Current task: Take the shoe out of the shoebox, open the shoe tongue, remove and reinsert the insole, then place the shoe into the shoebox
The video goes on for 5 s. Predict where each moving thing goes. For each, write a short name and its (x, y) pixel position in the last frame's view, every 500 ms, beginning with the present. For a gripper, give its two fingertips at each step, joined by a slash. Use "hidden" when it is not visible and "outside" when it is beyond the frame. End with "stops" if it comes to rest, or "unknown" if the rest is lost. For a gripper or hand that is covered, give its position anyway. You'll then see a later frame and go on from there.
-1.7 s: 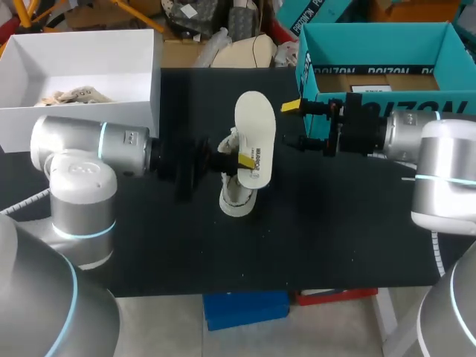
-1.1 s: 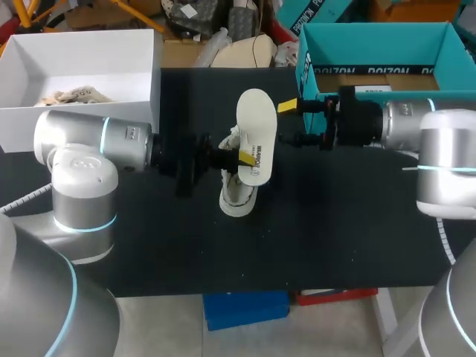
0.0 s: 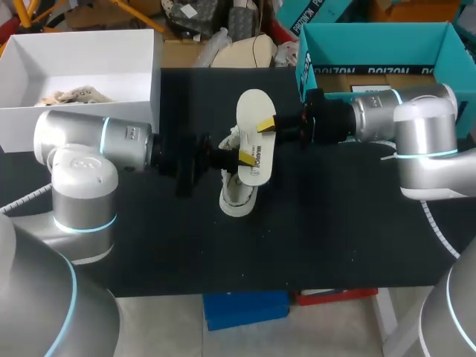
robot's left gripper: (254, 164)/(254, 165) (254, 163)/(253, 165) (242, 154)/(230, 163) (244, 155)/(215, 158) (247, 162)/(211, 154) (259, 163)/(217, 160) (273, 156)/(229, 155) (282, 155)/(239, 152) (280, 151)/(237, 149) (275, 150)/(231, 148) (276, 143)/(233, 142)

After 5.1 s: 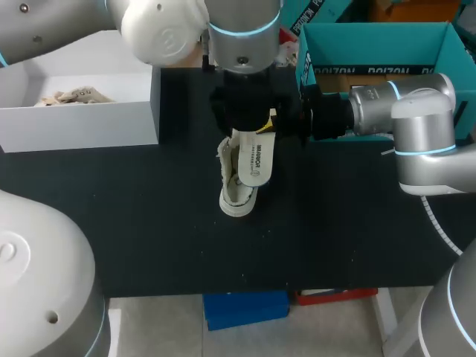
robot's left gripper: (276, 137)/(233, 137) (267, 105)/(225, 106) (268, 79)/(228, 80) (274, 82)/(234, 83) (267, 119)/(225, 120) (271, 152)/(227, 153) (249, 150)/(208, 154) (236, 144)/(209, 159) (224, 136)/(209, 161) (210, 141)/(209, 169) (214, 142)/(214, 168)

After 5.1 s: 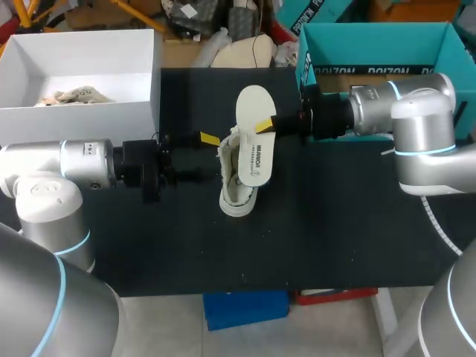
white insole: (255, 135) (255, 135) (255, 135) (252, 141) (242, 154) (231, 167) (229, 168) (223, 186) (220, 198) (222, 201) (229, 192)
robot's left gripper: (218, 144)/(218, 170) (242, 143)/(242, 155) (257, 143)/(256, 145) (260, 142)/(260, 143) (255, 151)/(255, 152) (234, 171)/(234, 172) (231, 172)/(230, 173) (227, 189)/(226, 191) (225, 200)/(224, 202) (222, 208)/(221, 210) (232, 196)/(230, 198)
robot's right gripper: (254, 131)/(254, 132) (254, 131)/(254, 132) (254, 131)/(255, 132) (255, 131)/(255, 132) (261, 129)/(262, 138) (280, 133)/(293, 153) (282, 133)/(300, 152) (286, 160)/(314, 168) (298, 179)/(330, 185) stops

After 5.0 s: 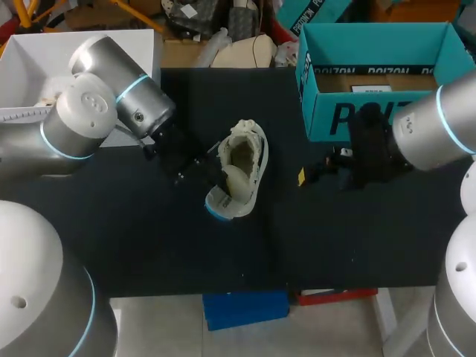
white insole: (229, 192) (237, 181) (239, 178) (239, 177) (240, 175) (242, 171) stops
robot's left gripper: (232, 196)/(230, 198) (240, 186)/(239, 188) (244, 179)/(242, 180) (255, 172)/(239, 183) (242, 191)/(231, 198) (238, 188)/(236, 190) (241, 183)/(239, 185) (241, 185)/(238, 187) (245, 198)/(242, 199) (249, 171)/(224, 183) (235, 187)/(233, 188)

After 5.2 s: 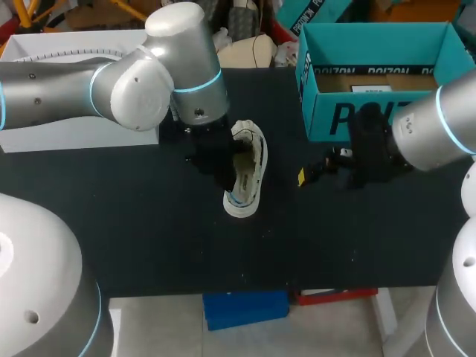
robot's left gripper: (233, 190)/(233, 190) (237, 197)/(237, 197) (241, 199)/(241, 199) (244, 158)/(244, 158) (216, 121)/(216, 121) (236, 135)/(236, 135) (241, 166)/(241, 166) (237, 122)/(237, 122) (247, 148)/(247, 148) (242, 152)/(242, 152) (220, 134)/(206, 151)

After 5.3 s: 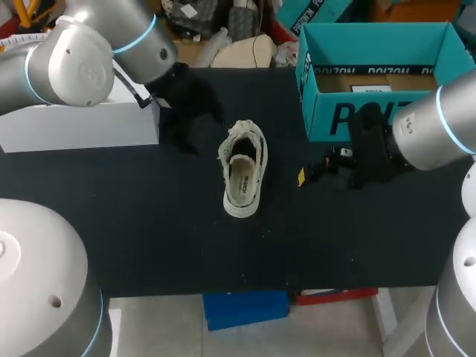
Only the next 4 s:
robot's left gripper: (223, 124)/(202, 153) (216, 123)/(205, 154) (217, 125)/(203, 155) (223, 129)/(196, 155) (219, 127)/(189, 151) (221, 133)/(188, 150) (222, 133)/(188, 150) (222, 143)/(188, 160) (218, 145)/(188, 155)

